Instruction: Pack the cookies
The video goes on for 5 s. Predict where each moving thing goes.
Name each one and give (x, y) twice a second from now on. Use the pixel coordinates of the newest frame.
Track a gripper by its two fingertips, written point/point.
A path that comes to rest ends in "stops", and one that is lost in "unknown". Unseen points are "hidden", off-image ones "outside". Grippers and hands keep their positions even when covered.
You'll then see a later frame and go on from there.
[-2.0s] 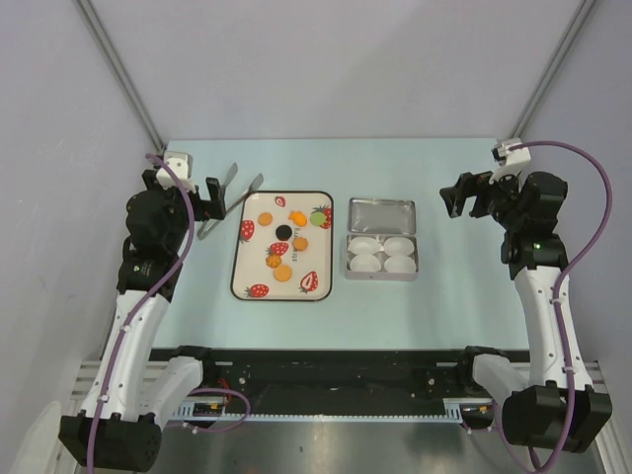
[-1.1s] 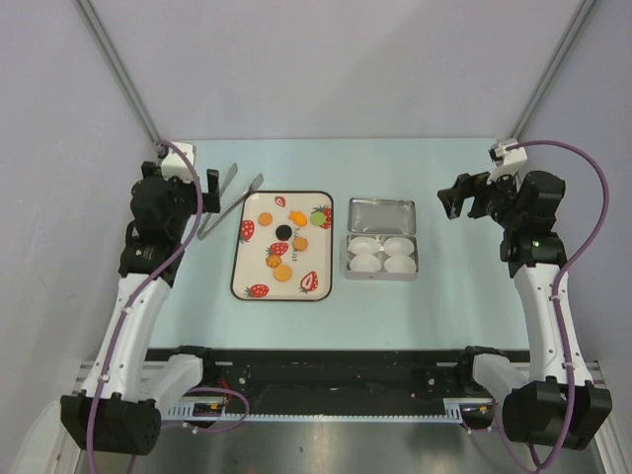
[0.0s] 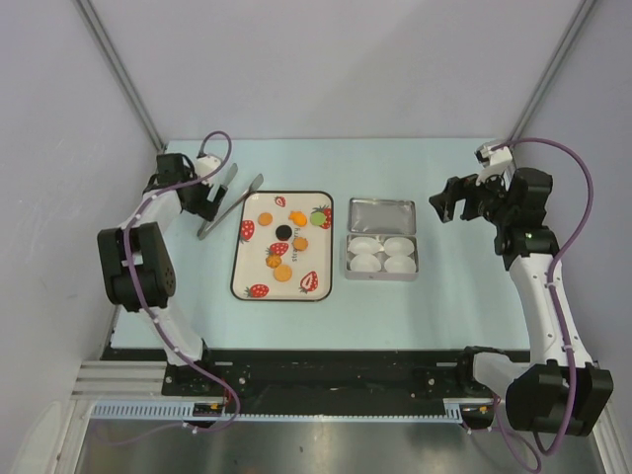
robot's left gripper: (189, 198)/(216, 212) (197, 201)/(220, 216) (202, 202)/(222, 218) (203, 202)/(223, 218) (207, 204)/(225, 220) (211, 203)/(227, 219) (212, 205)/(227, 218) (213, 207)/(227, 220) (215, 208)/(227, 219) (219, 210)/(228, 217) (219, 211)/(229, 218)

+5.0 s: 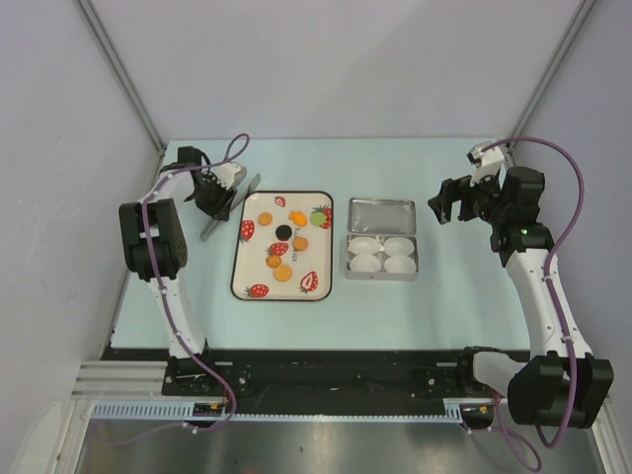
metal tongs: (230, 201) (228, 194) (226, 195) (223, 204) (219, 210) (219, 210) (219, 210) (219, 210) (220, 210) (224, 207) (221, 199)
robot's left gripper: (219, 212)/(229, 219) (217, 200)/(228, 206) (214, 197)/(225, 202) (210, 213)/(221, 218) (204, 220)/(219, 226) (200, 217)/(217, 226) (200, 216)/(217, 226) (201, 217)/(217, 226) (205, 219)/(217, 226) (215, 221)/(226, 226) (213, 209)/(224, 213)

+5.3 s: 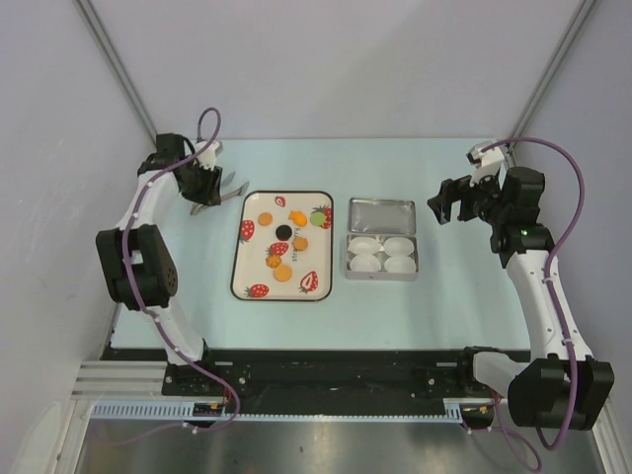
metal tongs: (219, 194) (221, 194) (230, 214) (236, 225) (238, 227) (239, 228) (238, 230) (239, 231) (239, 232) (242, 230) (258, 229)
round orange cookie: (265, 218) (265, 218) (265, 218) (265, 218) (265, 218) (264, 218) (263, 217) (263, 217) (265, 217) (270, 215) (289, 214)
robot's left gripper: (209, 199)/(221, 202) (211, 199)/(222, 202) (220, 221)/(230, 224) (225, 233)/(235, 237) (226, 234)/(236, 237) (227, 235)/(237, 238) (225, 237)/(235, 239) (227, 239)/(233, 241) (228, 239)/(234, 240) (231, 239)/(236, 241) (243, 234)/(248, 236)

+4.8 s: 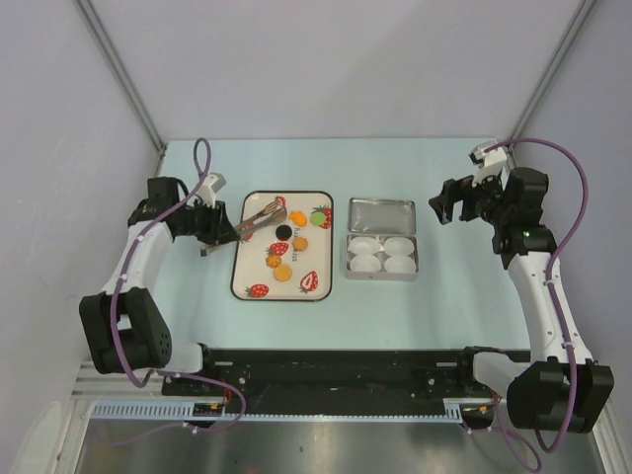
metal tongs: (246, 227) (279, 232) (307, 237) (319, 240) (324, 241) (326, 242) (328, 243) (311, 239) (283, 234) (256, 229) (244, 231)
round orange cookie: (275, 210) (313, 220) (346, 232) (358, 237) (361, 238) (362, 240) (363, 247) stops
robot's left gripper: (235, 235)/(240, 237) (267, 236)/(271, 240) (297, 240)/(300, 245) (308, 242)/(311, 247) (312, 243)/(316, 248) (313, 242)/(318, 248) (314, 243)/(320, 250) (315, 241)/(320, 249) (290, 225)/(297, 234) (234, 230)/(244, 236) (229, 238)/(239, 243)

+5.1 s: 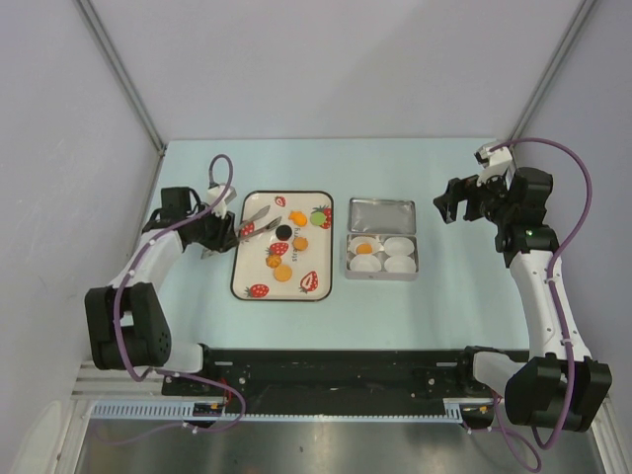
metal tongs: (243, 232) (240, 234) (238, 238) (236, 235) (234, 234) (234, 233) (234, 231) (237, 224) (252, 225) (263, 225) (264, 232)
robot's left gripper: (228, 237)/(238, 242) (226, 240)/(235, 246) (224, 248)/(234, 253) (222, 246)/(232, 252) (217, 244)/(229, 251) (218, 244)/(230, 251) (220, 246)/(229, 251) (221, 230)/(231, 237) (235, 232)/(244, 240) (249, 232)/(258, 240) (251, 239)/(259, 248)

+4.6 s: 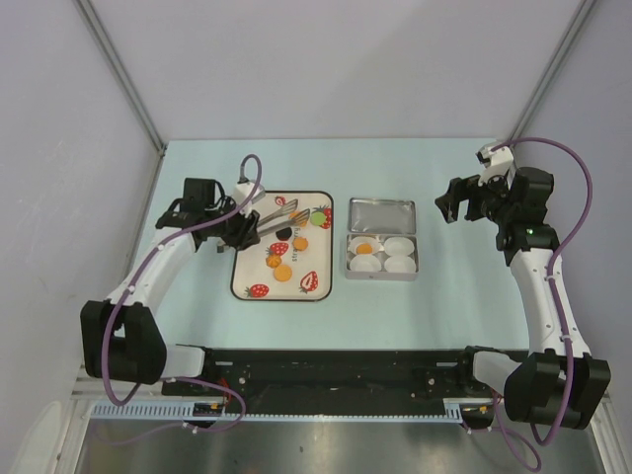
metal tongs: (265, 225) (264, 234) (264, 243) (264, 251) (267, 252) (268, 252) (268, 250) (278, 243) (302, 238) (330, 236) (351, 235)
flower-shaped orange cookie: (300, 243) (300, 243) (300, 243) (300, 243) (300, 243) (300, 242) (301, 240) (314, 231) (343, 228) (374, 230) (392, 233)
robot's left gripper: (251, 232)/(260, 240) (249, 245)/(258, 253) (248, 254)/(257, 264) (249, 256)/(258, 265) (252, 256)/(261, 266) (252, 258)/(260, 267) (254, 258)/(260, 265) (262, 252)/(267, 259) (286, 244)/(290, 252) (315, 240)/(319, 248) (341, 234)/(344, 242)

